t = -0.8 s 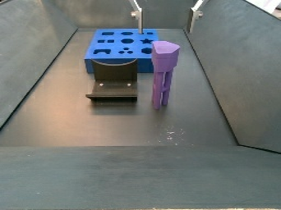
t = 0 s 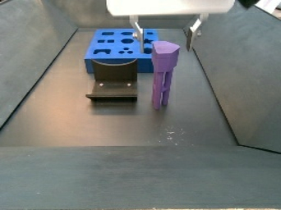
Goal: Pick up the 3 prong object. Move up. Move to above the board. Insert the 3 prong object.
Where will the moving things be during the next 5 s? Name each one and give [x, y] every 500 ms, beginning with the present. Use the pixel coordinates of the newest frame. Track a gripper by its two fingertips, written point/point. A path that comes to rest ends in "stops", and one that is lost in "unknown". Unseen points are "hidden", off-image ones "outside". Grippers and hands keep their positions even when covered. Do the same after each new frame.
purple three-prong object: [164, 72] [164, 72] [165, 71] [166, 71] [168, 64] [166, 43] [161, 18] hidden hidden hidden hidden
gripper: [145, 52]/[185, 50] [147, 63]/[185, 61] [157, 62]/[174, 61] [158, 62]/[175, 61] [159, 59]/[177, 58] [161, 39]/[180, 39] [151, 3]/[171, 2] outside outside outside outside

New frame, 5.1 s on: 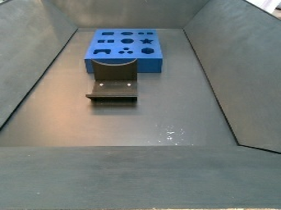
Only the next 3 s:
purple three-prong object: hidden hidden [132, 1] [128, 13] [125, 22] [124, 28] [125, 38]
gripper: outside outside outside [123, 4]/[134, 6] [120, 10]/[132, 12] [120, 16]/[132, 18] [121, 28]/[132, 31]

